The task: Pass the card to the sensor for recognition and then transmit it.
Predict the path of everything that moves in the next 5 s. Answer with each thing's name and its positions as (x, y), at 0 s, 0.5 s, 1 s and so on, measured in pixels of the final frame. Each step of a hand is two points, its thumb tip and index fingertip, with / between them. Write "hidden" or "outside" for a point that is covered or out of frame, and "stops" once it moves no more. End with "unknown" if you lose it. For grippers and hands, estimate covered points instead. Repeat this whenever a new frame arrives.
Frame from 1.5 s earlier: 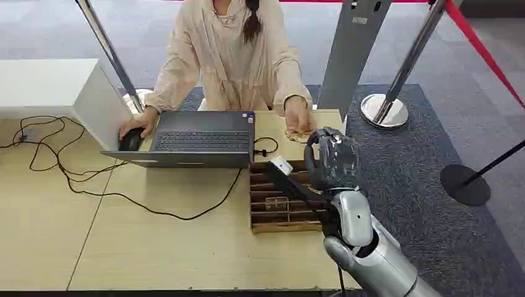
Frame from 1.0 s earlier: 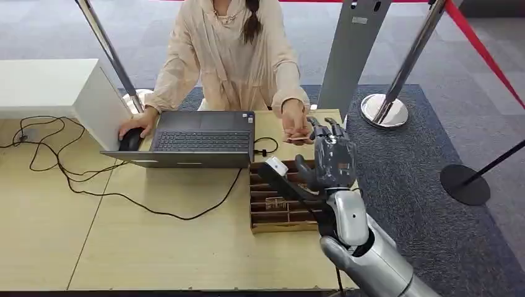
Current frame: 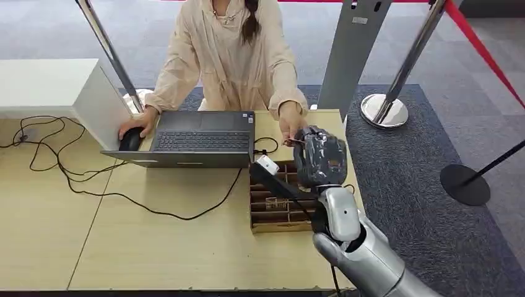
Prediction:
gold card: (298, 141) (304, 140) (310, 139) (330, 160) (350, 180) (344, 196) (344, 211) (352, 218) (356, 221) (359, 223) (362, 225)
five-fingered robot hand: (298, 146)/(299, 136) (301, 143)/(303, 133) (304, 139)/(307, 130) (328, 162)/(331, 152) (351, 184)/(356, 175) (346, 200)/(352, 191) (346, 215)/(353, 205) (355, 223)/(361, 214) (358, 226)/(364, 217) (359, 227)/(367, 218) (361, 229)/(369, 220)
human hand on the left: (142, 135)/(121, 138) (142, 136)/(121, 138) (142, 136)/(121, 138) (143, 137)/(121, 138) (143, 138)/(121, 139) (144, 139)/(129, 142) stops
human hand on the right: (294, 137)/(299, 141) (262, 72)/(264, 71) (229, 7)/(228, 2) (231, 40)/(230, 39) (233, 72)/(232, 75) outside outside outside outside outside outside

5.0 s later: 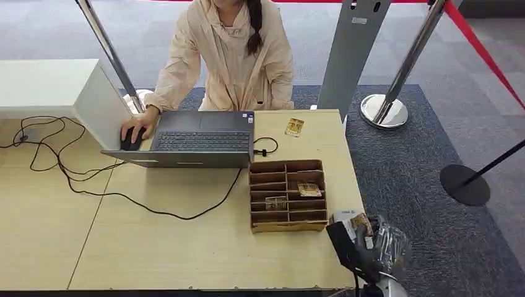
gold card: (362, 225) (360, 226) (359, 227) (359, 223) (361, 217) (378, 190) (390, 158) (384, 126) (363, 123) (353, 120) (341, 119)
five-fingered robot hand: (361, 229)/(369, 220) (359, 230)/(367, 220) (357, 231)/(365, 221) (358, 226)/(365, 216) (359, 220)/(365, 210) (377, 192)/(381, 183) (387, 162)/(394, 152) (382, 130)/(389, 118) (360, 126)/(366, 114) (350, 124)/(355, 112) (339, 123)/(344, 111)

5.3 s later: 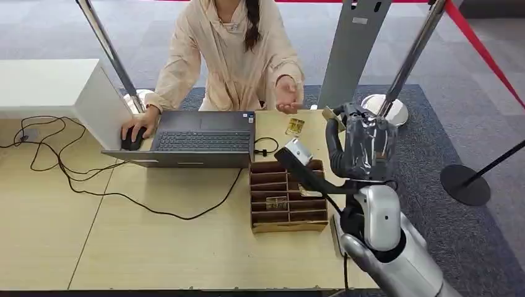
gold card: (333, 118) (322, 119) (308, 121) (295, 118) (299, 127) stops
five-fingered robot hand: (332, 122)/(336, 111) (321, 122)/(324, 111) (305, 127)/(309, 109) (288, 140)/(312, 93) (302, 165)/(327, 112) (317, 185)/(348, 133) (327, 203)/(365, 152) (319, 213)/(355, 163) (309, 218)/(335, 171) (298, 222)/(315, 180) (289, 226)/(298, 189)
human hand on the right: (295, 100)/(295, 111) (320, 107)/(314, 126) (304, 116)/(299, 134) (296, 111)/(299, 119) (301, 120)/(307, 125) (302, 124)/(309, 128) stops

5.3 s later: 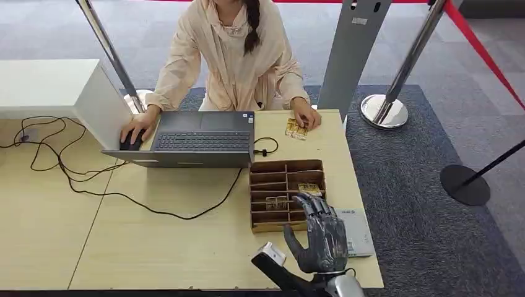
five-fingered robot hand: (286, 226)/(294, 197) (285, 229)/(291, 199) (281, 235)/(285, 205) (280, 237)/(282, 207) (281, 239)/(283, 211) (284, 240)/(287, 216) (287, 242)/(290, 217) (290, 241)/(292, 216) (292, 238)/(297, 216) (296, 236)/(300, 215) (299, 235)/(303, 215)

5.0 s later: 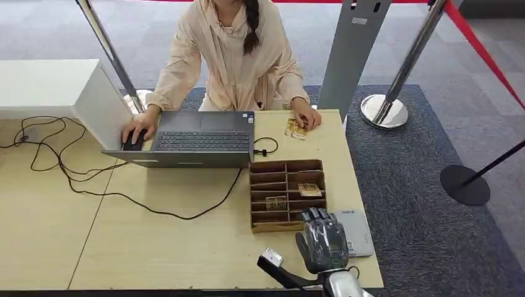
dark gold patterned card: (276, 203) (276, 203) (276, 203) (276, 203) (276, 203) (276, 203) (276, 203) (277, 204) (279, 199) (280, 198) (280, 192)
five-fingered robot hand: (299, 235)/(303, 215) (304, 234)/(307, 215) (308, 233)/(312, 215) (309, 232)/(312, 215) (310, 231)/(312, 214) (310, 230)/(312, 214) (309, 229)/(311, 215) (310, 225)/(312, 213) (310, 223)/(311, 212) (310, 224)/(311, 213) (308, 218)/(308, 208)

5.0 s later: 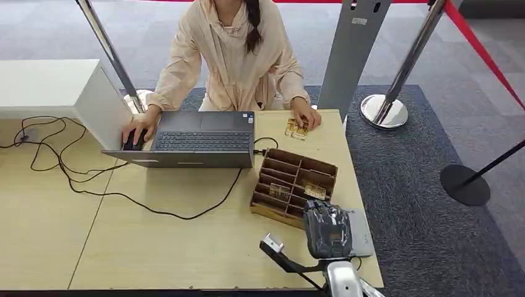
gold card: hidden hidden hidden hidden hidden hidden hidden hidden hidden (286, 100) (306, 126)
five-fingered robot hand: (308, 218)/(308, 208) (304, 208)/(304, 196) (299, 197)/(299, 185) (282, 174)/(281, 162) (283, 155)/(283, 143) (307, 155)/(308, 143) (307, 156)/(308, 144) (293, 161)/(305, 135) (278, 167)/(302, 124) (269, 176)/(306, 120) (283, 192)/(328, 135)
human hand on the right: (301, 126)/(309, 129) (301, 134)/(307, 144) (301, 142)/(305, 158) (303, 141)/(301, 159) (303, 133)/(297, 150) (315, 132)/(307, 149) (318, 136)/(313, 148) (305, 123)/(304, 132) (294, 105)/(294, 112) (289, 96)/(292, 102) (304, 118)/(316, 124)

